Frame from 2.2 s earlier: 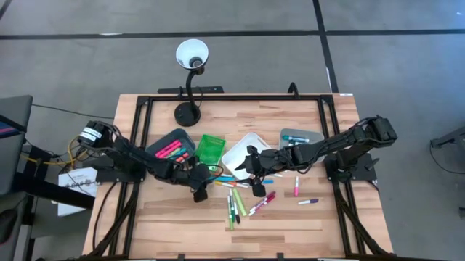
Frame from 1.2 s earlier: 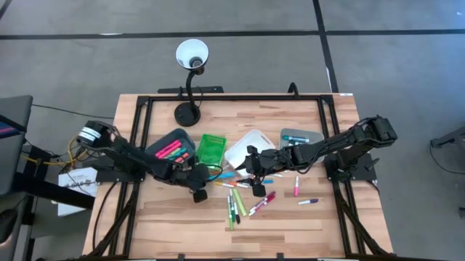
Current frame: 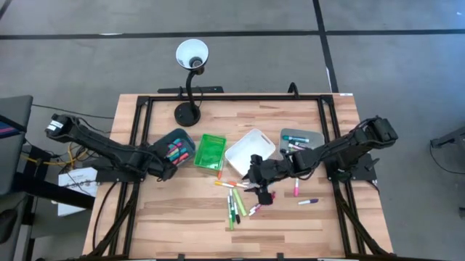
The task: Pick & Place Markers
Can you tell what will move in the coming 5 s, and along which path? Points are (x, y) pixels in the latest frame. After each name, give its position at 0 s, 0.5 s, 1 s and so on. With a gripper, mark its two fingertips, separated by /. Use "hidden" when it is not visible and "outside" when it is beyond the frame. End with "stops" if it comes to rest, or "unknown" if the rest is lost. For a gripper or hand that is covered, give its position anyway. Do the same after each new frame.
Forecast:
lime green highlighter: (240, 202) (240, 202) (240, 202) (238, 202) (235, 201) (237, 182) (237, 165) (232, 163) (228, 162) (227, 161) (208, 159)
thin purple marker: (262, 202) (262, 202) (262, 202) hidden (267, 195) stops
robot's left gripper: (165, 154)/(169, 158) (182, 148)/(186, 153) (204, 154)/(206, 161) (204, 152)/(207, 159) (205, 152)/(207, 159) (205, 152)/(208, 159) (219, 161)/(221, 168) (230, 161)/(231, 170) (230, 160)/(232, 170) (233, 159)/(233, 164) (233, 159)/(233, 162)
robot's right gripper: (244, 191)/(242, 181) (262, 192)/(260, 181) (244, 197)/(245, 188) (238, 203)/(240, 194) (238, 199)/(238, 197) (233, 177)/(233, 173) (233, 164)/(232, 160) (227, 165)/(227, 161) (224, 164)/(224, 160) (223, 163)/(223, 159) (223, 161)/(222, 156)

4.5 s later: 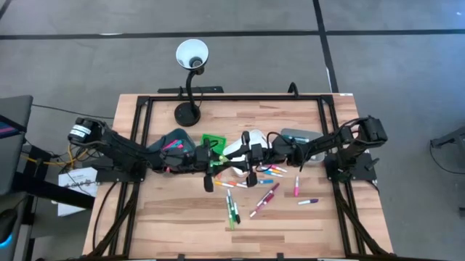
lime green highlighter: (227, 161) (208, 159) (189, 156) (170, 154) stops
robot's left gripper: (233, 159)/(233, 164) (233, 159)/(233, 162) (209, 142)/(210, 145) (172, 146)/(174, 148) (168, 152)/(172, 156) (185, 143)/(190, 149) (214, 175)/(214, 183) (221, 177)/(222, 185) stops
robot's right gripper: (223, 163)/(223, 159) (223, 161)/(222, 156) (236, 167)/(234, 154) (242, 173)/(239, 160) (242, 173)/(239, 159) (245, 181)/(241, 168) (242, 192)/(240, 181) (246, 196)/(245, 186) (240, 192)/(241, 183) (239, 188)/(240, 182) (239, 185)/(239, 184)

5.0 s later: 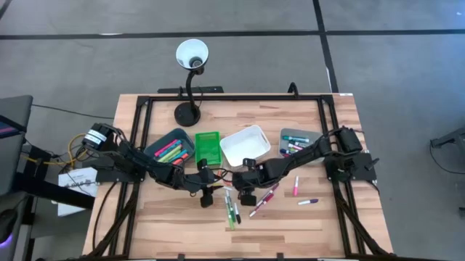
orange-capped marker: (232, 184) hidden hidden hidden (216, 141) (214, 147) (212, 153) (210, 160) stops
yellow-capped marker: (222, 186) (222, 187) (221, 189) (220, 197) (220, 199) (220, 199) (220, 199) (220, 199) (220, 199) (221, 192) (222, 182)
thin light green marker: (230, 213) (230, 213) (230, 213) (226, 216) (220, 219) (219, 219) (219, 219) (219, 220) (220, 219) (216, 220) (210, 223)
thin dark green marker: (231, 206) (231, 206) (232, 206) (227, 214) (225, 217) (225, 217) (226, 217) (227, 217) (229, 215) (227, 214) (223, 215)
robot's left gripper: (222, 180)/(223, 187) (220, 184)/(221, 191) (219, 184)/(220, 191) (219, 184)/(220, 191) (219, 188)/(220, 195) (213, 191)/(213, 197) (206, 186)/(206, 191) (209, 188)/(210, 193) (221, 193)/(220, 203) (219, 193)/(219, 201) (221, 191)/(221, 191)
robot's right gripper: (239, 185)/(239, 184) (237, 184)/(237, 181) (236, 190)/(236, 184) (239, 186)/(239, 184) (221, 147)/(221, 145) (213, 155)/(213, 153) (212, 160)/(212, 157) (228, 157)/(228, 151) (257, 185)/(256, 180) (266, 179)/(265, 174) (266, 178)/(265, 174)

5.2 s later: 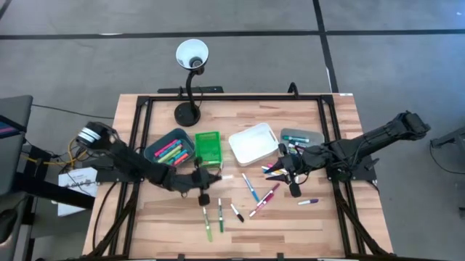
yellow-capped marker: (223, 178) (219, 170) (214, 162) (211, 155) (211, 155) (211, 155) (211, 154) (211, 152) (210, 149) (209, 148) hidden
thin light green marker: (208, 224) (202, 225) (197, 226) stops
thin dark green marker: (221, 215) (222, 215) (223, 215) (225, 215) (229, 215) (232, 214) stops
robot's left gripper: (222, 179)/(222, 180) (209, 150)/(209, 150) (209, 148)/(211, 152) (218, 173)/(219, 178) (223, 177)/(225, 182) (222, 171)/(225, 175) (218, 167)/(221, 171) (217, 170)/(221, 173) (219, 171)/(220, 172) (218, 155)/(219, 156) (210, 145)/(211, 147)

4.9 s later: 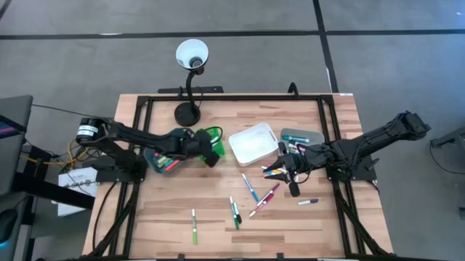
blue-capped marker: (272, 173) (272, 173) hidden hidden hidden hidden hidden hidden (267, 181) (267, 181) hidden
white container: (254, 144) (254, 144) (254, 144) (254, 144) (254, 144) (252, 144) (248, 144) (248, 144) (248, 144) (247, 144) (243, 143)
gray container of markers: (302, 146) (302, 146) (302, 146) (302, 146) (302, 146) (299, 148) (296, 152) (296, 152) (296, 152) (296, 153) (292, 157)
pink-capped marker: (296, 186) (296, 186) (296, 186) (296, 186) (296, 186) (296, 186) (296, 186) (296, 186) (296, 186) (296, 188) (293, 197)
robot's left gripper: (210, 143)/(212, 145) (209, 144)/(213, 148) (220, 146)/(222, 151) (220, 143)/(222, 148) stops
robot's right gripper: (265, 177)/(263, 172) (265, 178)/(264, 174) (253, 187)/(252, 179) (269, 183)/(271, 176) (270, 175)/(272, 170) (268, 185)/(269, 180) (266, 184)/(266, 179) (263, 187)/(264, 180) (265, 185)/(266, 179) (266, 185)/(266, 180) (266, 187)/(266, 183)

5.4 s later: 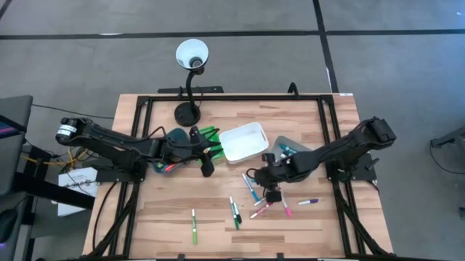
blue-capped marker: (259, 183) (223, 151) (207, 146) (209, 152) (211, 155) stops
robot's left gripper: (221, 144)/(223, 149) (213, 151)/(214, 156) (212, 154)/(212, 159) stops
robot's right gripper: (259, 182)/(259, 180) (215, 146)/(215, 144) (208, 145)/(208, 144) (208, 151)/(209, 147) (243, 152)/(243, 146) (274, 183)/(275, 180) (282, 175)/(282, 175) (283, 168)/(283, 168) (280, 176)/(281, 174) (281, 178)/(284, 171) (279, 174)/(279, 174)

